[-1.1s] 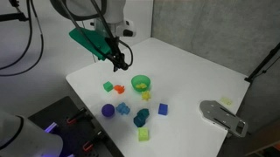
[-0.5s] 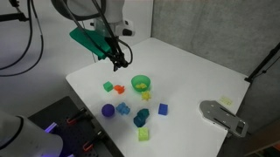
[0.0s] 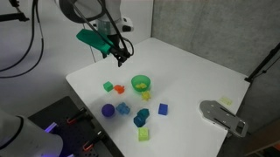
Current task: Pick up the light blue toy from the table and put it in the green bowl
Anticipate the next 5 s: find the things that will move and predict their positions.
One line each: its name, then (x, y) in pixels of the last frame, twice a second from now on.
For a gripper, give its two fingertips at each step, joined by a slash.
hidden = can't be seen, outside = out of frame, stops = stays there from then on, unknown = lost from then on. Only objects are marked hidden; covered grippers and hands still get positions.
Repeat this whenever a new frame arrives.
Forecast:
gripper: (119, 67)/(105, 59) (124, 68)/(111, 62) (129, 79)/(118, 74) (135, 96)/(125, 89) (135, 101)/(128, 93) (134, 102)/(127, 94) (130, 103)/(126, 93) (129, 107)/(125, 97) (126, 109)/(122, 99) (123, 114)/(119, 104) (124, 111)/(121, 104)

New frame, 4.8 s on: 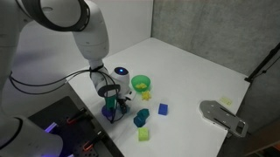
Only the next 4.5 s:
light blue toy: (123, 109) (125, 104) (129, 90) (134, 76) (139, 84) (142, 85) stops
gripper: (123, 114)/(120, 104) (125, 108)/(122, 102) (129, 94)/(126, 89) (133, 79)/(129, 74) (141, 73)/(135, 67) (142, 66)/(134, 60) (139, 61)/(131, 54) (135, 65)/(125, 57) (125, 59)/(113, 51) (120, 43)/(107, 35)

